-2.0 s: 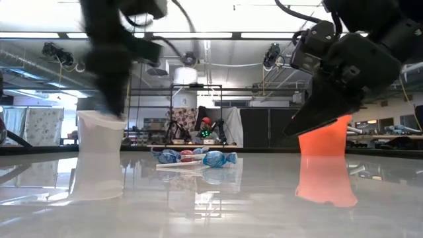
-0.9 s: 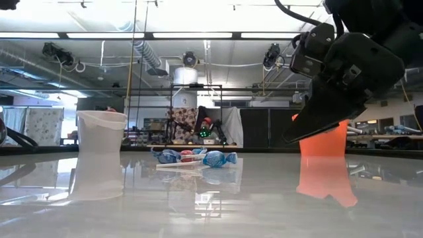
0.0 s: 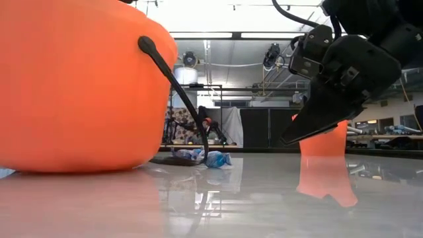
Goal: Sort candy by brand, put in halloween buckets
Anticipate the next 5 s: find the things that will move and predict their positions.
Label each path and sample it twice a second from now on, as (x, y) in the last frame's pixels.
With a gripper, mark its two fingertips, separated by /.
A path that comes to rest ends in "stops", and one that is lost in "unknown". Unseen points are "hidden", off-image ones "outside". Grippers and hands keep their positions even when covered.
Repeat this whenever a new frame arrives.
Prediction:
large orange bucket with black handle: (82, 86) (60, 85) (10, 98) stops
light blue lollipop: (198, 153) (198, 153) (198, 153) (198, 153) (198, 153) (198, 153) (198, 153) (198, 153) (200, 153) (206, 141) (171, 47)
robot's left gripper: (110, 52)/(110, 39) outside outside (98, 3)/outside (217, 97)/(217, 94) (191, 144)/(189, 147) (172, 164)/(171, 166) (187, 144)/(187, 147) (185, 162)/(183, 165) (187, 160)/(188, 160) (159, 52)/(159, 51)

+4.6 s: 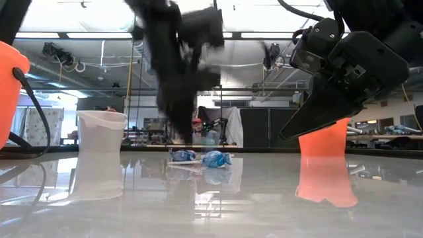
light blue lollipop: (209, 160) (209, 160) (209, 160) (209, 160) (209, 160) (209, 160) (205, 160) (198, 160) stops
dark blue lollipop: (187, 155) (187, 155) (187, 155) (187, 155) (187, 155) (187, 155) (188, 156) (187, 154) (159, 114) (105, 31) (75, 7)
light blue lollipop: (207, 138) (151, 42) (90, 26) hidden hidden hidden hidden hidden hidden hidden hidden
robot's left gripper: (189, 147)/(189, 147) (126, 47)/(126, 46) (11, 11)/(9, 8) outside (130, 51)/(136, 45) (210, 102)/(214, 101) (192, 153)/(192, 159) (185, 160)/(185, 163) (128, 110)/(125, 111) (90, 31)/(83, 27) outside
robot's right gripper: (284, 135)/(282, 138) (289, 141)/(287, 143) (293, 143)/(290, 145) (300, 144)/(296, 146) (296, 141)/(293, 144) (295, 140)/(292, 143) (295, 140)/(292, 143) (294, 140)/(291, 142) (290, 138)/(288, 141) (290, 138)/(288, 140) (293, 139)/(291, 141)

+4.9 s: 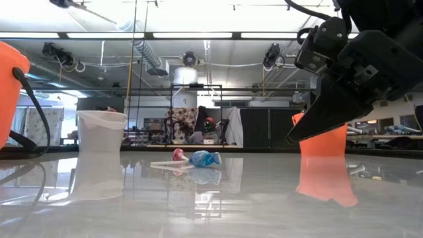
red lollipop: (180, 156) (180, 156) (180, 156) (180, 156) (180, 156) (173, 156) (163, 153) (160, 147) (127, 100) (85, 50) hidden
robot's left gripper: (58, 4)/outside outside outside outside (113, 47)/(118, 41) (178, 112)/(177, 115) (185, 170)/(177, 177) (185, 164)/(185, 165) (178, 106)/(178, 106) (66, 34)/(66, 34) outside

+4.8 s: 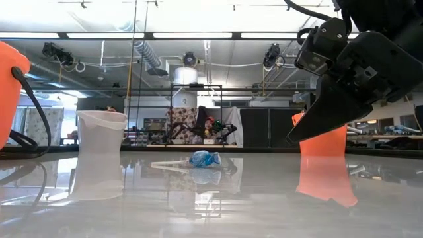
large orange bucket with black handle: (7, 97) (7, 97) (7, 97) (7, 97) (7, 97) (7, 97) (7, 97) (7, 97) (7, 97) (7, 97) (126, 105)
light blue lollipop: (197, 159) (197, 159) (197, 159) (197, 159) (198, 159) (198, 159) (156, 109) (94, 37) hidden hidden hidden
robot's left gripper: outside outside (139, 29)/(138, 23) (198, 83)/(199, 70) (217, 149)/(218, 149) (206, 163)/(206, 164) (185, 112)/(183, 107) (72, 35)/(71, 30) outside (1, 71)/outside (109, 40)/(109, 32)
robot's right gripper: (292, 139)/(289, 141) (292, 139)/(289, 141) (291, 139)/(289, 141) (291, 139)/(289, 141) (290, 139)/(288, 141) (290, 139)/(288, 141) (289, 138)/(287, 141) (285, 139)/(284, 141) (276, 133)/(276, 134) (266, 100)/(266, 103) (285, 23)/(285, 24)

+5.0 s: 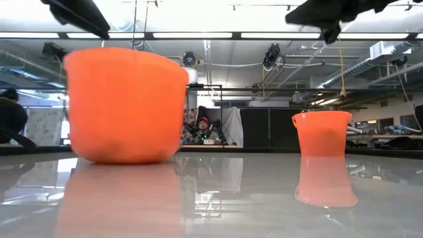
large orange bucket with black handle: (126, 105) (127, 105) (128, 105) (125, 104) (100, 93) (85, 85) stops
robot's left gripper: (109, 40)/(109, 32) (161, 45)/(165, 38) (202, 86)/(207, 79) (187, 108)/(193, 101) (145, 126)/(148, 119) (130, 82)/(131, 77) (127, 81)/(127, 78) (127, 83)/(127, 81) (125, 77)/(125, 77) (120, 73)/(120, 72) (119, 69)/(119, 69)
robot's right gripper: (285, 23)/(285, 24) (290, 27)/(290, 28) (290, 45)/(290, 45) (289, 52)/(289, 53) (290, 57)/(290, 57) (290, 57)/(290, 57) (294, 37)/(294, 37) (315, 29)/(315, 30) (335, 26)/(335, 26) (342, 34)/(342, 35) (344, 40)/(343, 41)

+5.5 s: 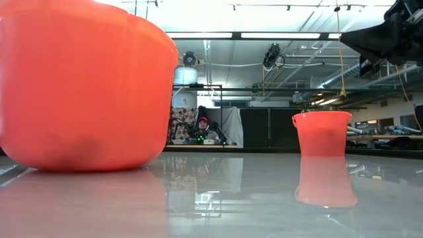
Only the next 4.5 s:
robot's left gripper: (117, 63)/(117, 63) (114, 62)/(114, 62) (110, 59)/(110, 59) stops
robot's right gripper: (342, 38)/(341, 39) (341, 43)/(341, 44) (340, 52)/(339, 53) (330, 73)/(330, 74) (329, 81)/(328, 82) stops

